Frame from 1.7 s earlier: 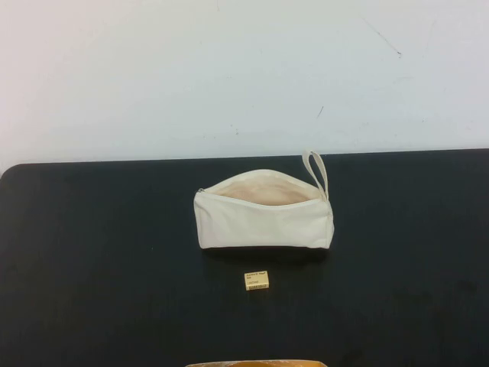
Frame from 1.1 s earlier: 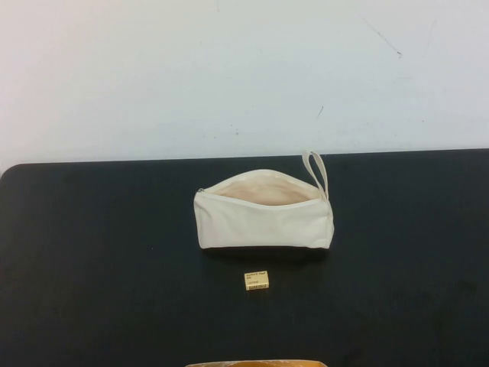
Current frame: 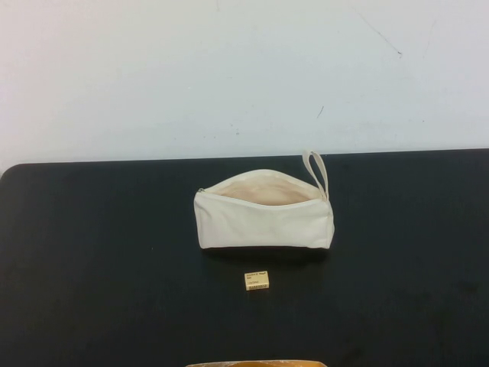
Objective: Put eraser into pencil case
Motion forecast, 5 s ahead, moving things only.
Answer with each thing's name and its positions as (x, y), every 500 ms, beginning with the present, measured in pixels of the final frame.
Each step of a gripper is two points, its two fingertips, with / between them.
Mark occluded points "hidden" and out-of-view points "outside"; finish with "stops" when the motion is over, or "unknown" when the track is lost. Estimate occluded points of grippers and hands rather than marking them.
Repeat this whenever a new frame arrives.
robot's left gripper: outside outside outside outside outside outside outside (55, 276)/(55, 276) (176, 291)/(176, 291) (261, 258)/(261, 258) (262, 275)/(281, 307)

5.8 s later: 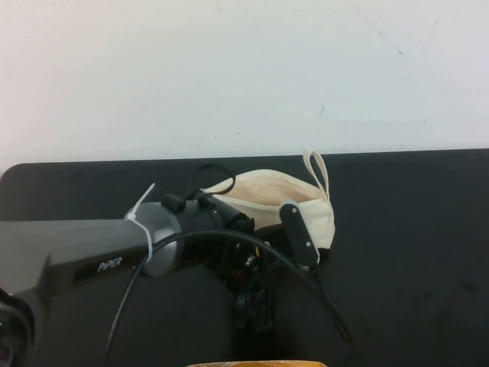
small yellow eraser: hidden hidden hidden (280, 321) (280, 321) hidden (281, 309) (294, 285) hidden hidden hidden
robot's left gripper: (263, 269)/(276, 300) (270, 294)/(277, 304) (295, 240)/(295, 241) (298, 251)/(298, 251) (277, 305)/(305, 324) (282, 301)/(308, 321) (290, 307)/(300, 315) (316, 252)/(326, 261) (311, 139)/(320, 150) (276, 161)/(285, 170) (249, 141)/(267, 161)

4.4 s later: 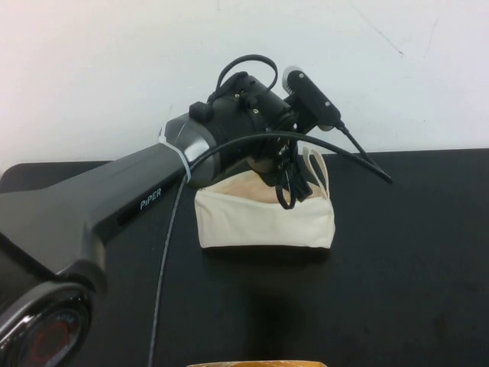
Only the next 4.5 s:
robot's left gripper: (280, 156)/(289, 165) (257, 151)/(283, 177) outside outside outside outside outside outside outside outside

